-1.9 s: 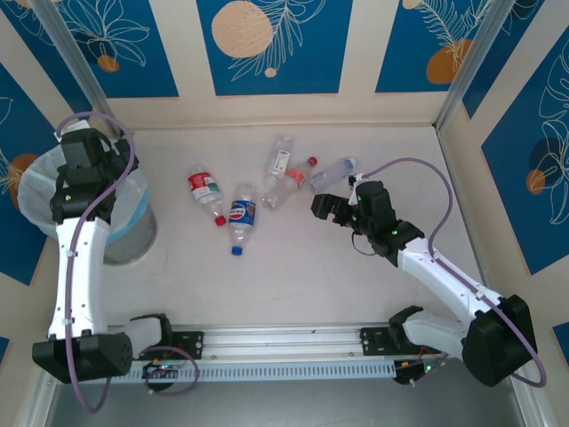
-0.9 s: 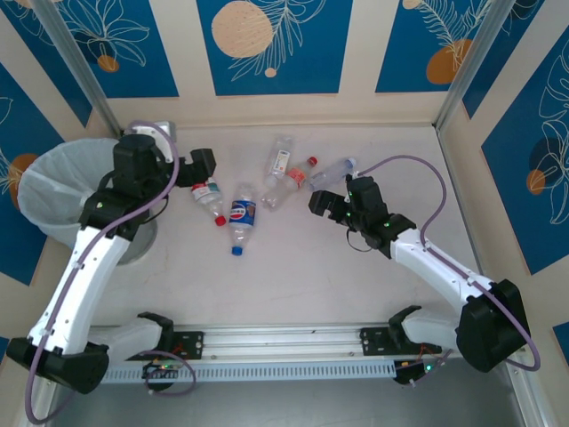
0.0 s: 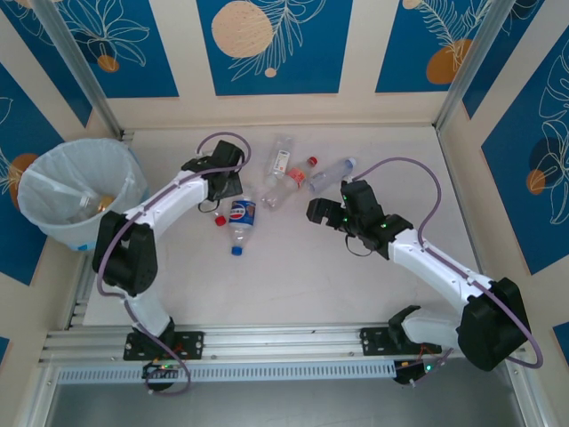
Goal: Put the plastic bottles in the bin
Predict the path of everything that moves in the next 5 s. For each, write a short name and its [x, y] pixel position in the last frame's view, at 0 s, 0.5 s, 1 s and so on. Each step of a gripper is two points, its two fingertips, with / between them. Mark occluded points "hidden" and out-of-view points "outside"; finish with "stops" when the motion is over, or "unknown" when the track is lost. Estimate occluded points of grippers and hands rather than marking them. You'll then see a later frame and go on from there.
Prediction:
large bottle with red and white label: [205, 193] [205, 193] [205, 193] [206, 193] [206, 192] [206, 188] [204, 181] [198, 168] [185, 148] [136, 132] [92, 143]
robot's left gripper: [197, 193]/[228, 187] [190, 186]/[218, 177] [193, 195]/[220, 187] [192, 202]/[218, 193] [198, 198]/[218, 193] [197, 196]/[218, 192] [196, 188]/[217, 184] [190, 173]/[213, 169] [180, 149]/[205, 145] [133, 132]/[160, 126] [66, 147]/[94, 134]
robot's right gripper: [313, 208]/[342, 215] [300, 216]/[329, 215] [292, 219]/[321, 214] [290, 221]/[320, 214] [289, 220]/[319, 213] [290, 220]/[320, 213] [291, 218]/[322, 212] [287, 217]/[317, 210] [284, 215]/[313, 208] stops

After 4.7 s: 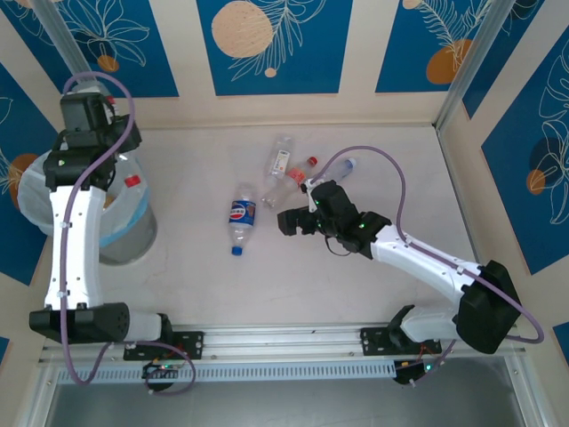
large bottle with red and white label: [108, 130] [81, 152] [93, 165] [105, 179] [111, 184] [112, 184] hidden hidden hidden [112, 184] [112, 184]
robot's left gripper: [96, 136]/[125, 127] [65, 154]/[92, 141] [77, 164]/[101, 150] [81, 173]/[106, 157] [86, 171]/[116, 152] [90, 158]/[123, 139] [151, 145]/[188, 138] [198, 179]/[231, 179] [197, 185]/[230, 185] [193, 188]/[227, 189] [191, 186]/[225, 187]
robot's right gripper: [283, 217]/[313, 209] [282, 216]/[312, 206] [282, 214]/[311, 205] [282, 215]/[311, 205] [281, 215]/[311, 206] [282, 214]/[312, 206] [291, 205]/[323, 204] [313, 194]/[344, 199] [314, 172]/[341, 185] [313, 170]/[335, 185] [311, 180]/[328, 192]

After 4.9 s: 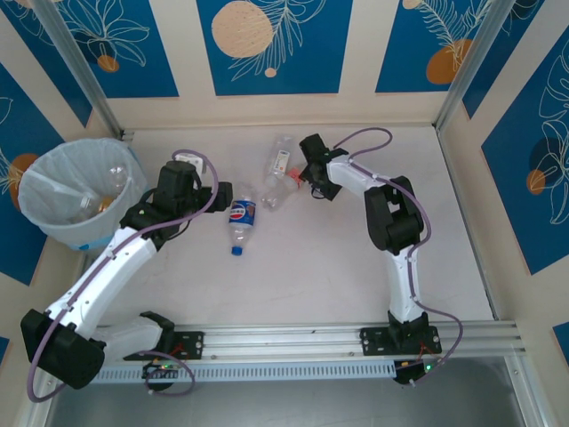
clear bottle with white cap: [331, 176] [331, 177] [336, 182] [332, 187] [320, 182] [302, 172] [276, 176] [256, 182] [253, 184] [250, 186] [245, 184]
robot's left gripper: [191, 187]/[225, 188] [190, 186]/[224, 187] [190, 187]/[224, 187] [200, 189]/[232, 190] [217, 192]/[245, 191] [241, 188]/[263, 187] [253, 177]/[269, 175] [257, 171]/[269, 169] [255, 170]/[263, 169] [254, 174]/[263, 173] [247, 172]/[257, 170]
robot's right gripper: [311, 179]/[329, 191] [313, 184]/[329, 195] [320, 193]/[332, 200] [318, 210]/[331, 215] [308, 207]/[321, 210] [291, 199]/[302, 199] [274, 210]/[281, 206] [254, 217]/[261, 211] [250, 217]/[258, 210] [249, 219]/[267, 205] [261, 217]/[282, 201]

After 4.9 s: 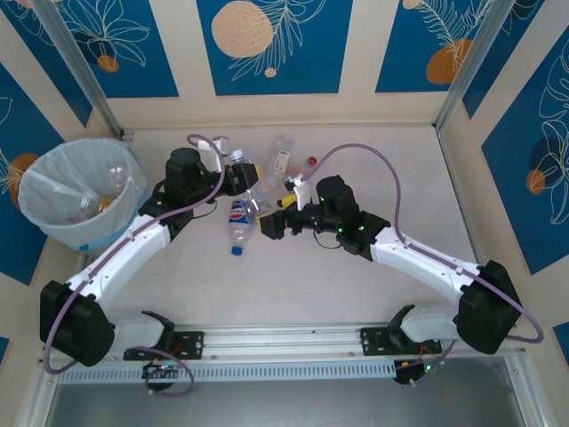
clear bottle with white cap: [249, 185] [228, 180] [189, 173] [145, 160] [103, 159] [91, 173] [79, 186] hidden hidden [81, 202] [81, 202]
robot's left gripper: [249, 171]/[260, 170] [222, 166]/[235, 162] [173, 152]/[191, 148] [120, 132]/[142, 127] [68, 127]/[91, 121] [33, 152]/[55, 146] [37, 156]/[71, 153] [38, 148]/[82, 143] [93, 139]/[134, 130] [163, 157]/[200, 153] [209, 190]/[242, 191]
robot's right gripper: [258, 218]/[278, 203] [281, 205]/[308, 196] [304, 196]/[331, 199] [300, 196]/[326, 199] [295, 201]/[320, 201] [293, 204]/[318, 202] [295, 207]/[320, 206] [295, 207]/[321, 205] [297, 202]/[323, 203] [300, 203]/[327, 205] [304, 202]/[331, 205]

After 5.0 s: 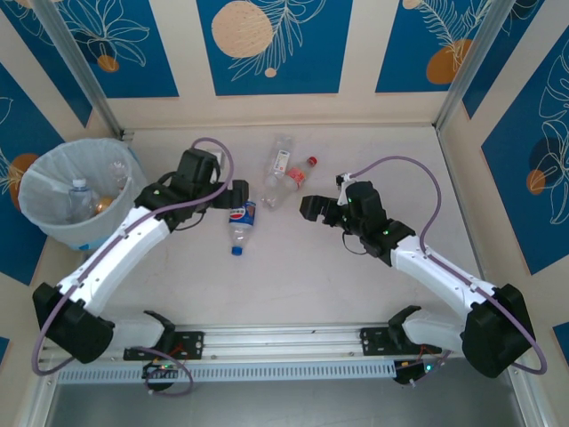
Pepsi bottle with blue cap: [241, 218] [241, 218] [241, 218] [242, 217] [242, 214] [240, 207] [233, 196] [211, 178] [177, 154] [124, 131] [82, 141]
robot's left gripper: [208, 189]/[242, 190] [224, 218]/[255, 220] [229, 221]/[258, 225] [232, 216]/[255, 220] [233, 215]/[253, 219] [231, 207]/[251, 211] [224, 193]/[245, 196] [204, 177]/[225, 179] [163, 156]/[185, 154] [118, 129]/[140, 125] [63, 141]/[84, 135]
robot's right gripper: [304, 202]/[331, 205] [306, 202]/[332, 207] [308, 205]/[334, 210] [308, 205]/[335, 211] [308, 205]/[335, 211] [307, 207]/[334, 213] [291, 212]/[316, 211] [281, 213]/[307, 210] stops

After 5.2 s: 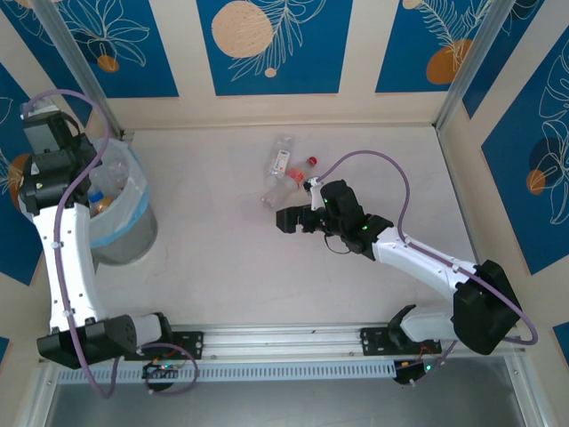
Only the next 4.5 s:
Pepsi bottle with blue cap: [68, 149] [76, 169] [96, 189] [96, 189] hidden [96, 189] stops
robot's left gripper: [58, 153]/[78, 146] [58, 182]/[95, 164] [83, 178]/[117, 159] [121, 161]/[150, 147] [163, 166]/[188, 159] [172, 177]/[196, 172] [174, 180]/[198, 175] stops
robot's right gripper: [278, 215]/[304, 210] [278, 214]/[304, 208] [280, 211]/[306, 207] [295, 201]/[322, 207] [291, 196]/[318, 206] [266, 193]/[295, 202] [261, 193]/[288, 202] [265, 201]/[290, 209] [268, 201]/[287, 208] [274, 204]/[290, 210]

